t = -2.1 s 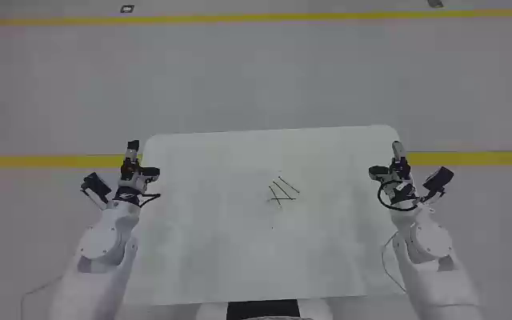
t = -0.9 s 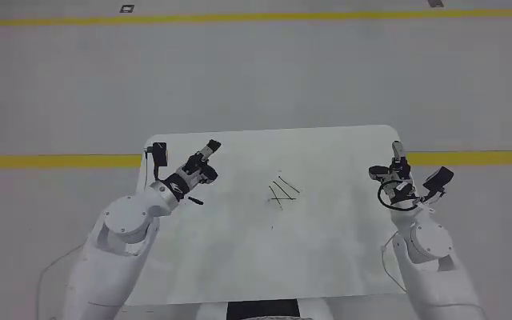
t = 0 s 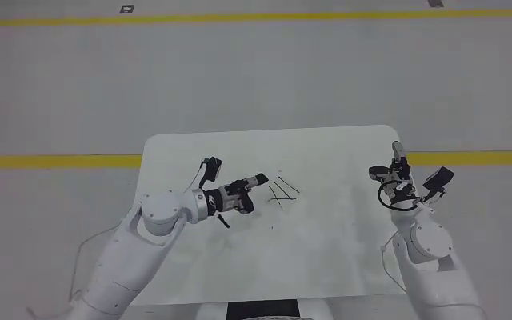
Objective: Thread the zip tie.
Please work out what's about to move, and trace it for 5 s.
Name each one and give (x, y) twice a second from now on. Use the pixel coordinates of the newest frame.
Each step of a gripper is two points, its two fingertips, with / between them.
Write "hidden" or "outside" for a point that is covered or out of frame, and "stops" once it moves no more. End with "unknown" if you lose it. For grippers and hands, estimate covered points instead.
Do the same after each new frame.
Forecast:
robot's left gripper: (251, 203)/(265, 176) (261, 209)/(281, 184) (267, 203)/(291, 181) (266, 199)/(294, 179) (269, 197)/(300, 180) (269, 185)/(305, 181) (269, 186)/(306, 182) (266, 185)/(304, 189) (268, 184)/(307, 189) (268, 181)/(307, 187) (270, 181)/(309, 192)

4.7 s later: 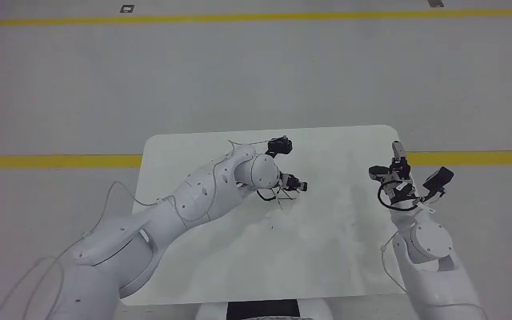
robot's left gripper: (270, 179)/(309, 188) (268, 179)/(307, 192) (268, 179)/(307, 192) (267, 175)/(305, 193) (265, 181)/(303, 203) (259, 180)/(297, 200) (254, 180)/(294, 197) (261, 181)/(301, 199) (261, 180)/(301, 196) (274, 187)/(296, 194) (273, 188)/(294, 194)

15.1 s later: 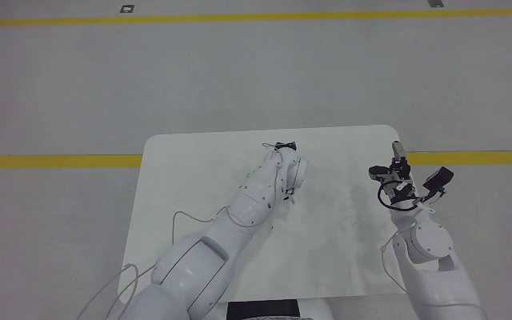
robot's left gripper: (281, 186)/(282, 187) (283, 184)/(286, 185) (276, 182)/(294, 187) (275, 184)/(293, 188) (280, 185)/(288, 187) (279, 187)/(292, 190) (280, 189)/(290, 192) (283, 191)/(285, 191) (285, 189)/(285, 189) (287, 188)/(287, 188) (289, 192)/(289, 192)

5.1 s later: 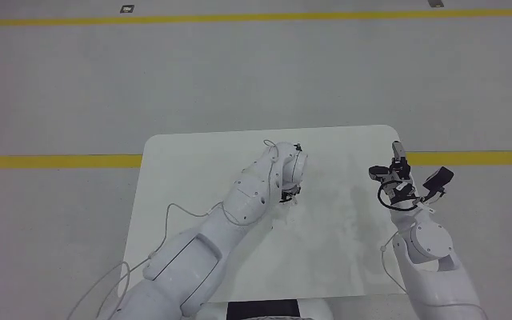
black zip tie: hidden hidden hidden (289, 195) (292, 199) (292, 199) (297, 207) (293, 216) (289, 219) (285, 224) (280, 228)
robot's left gripper: (288, 192)/(288, 193) (285, 192)/(285, 192) (285, 188)/(285, 188) (295, 196)/(295, 196) (297, 198)/(297, 198) (297, 198)/(297, 198) (301, 203)/(301, 203) (299, 217)/(299, 217) (294, 220)/(294, 220) (291, 225)/(292, 225) (281, 227)/(281, 227)

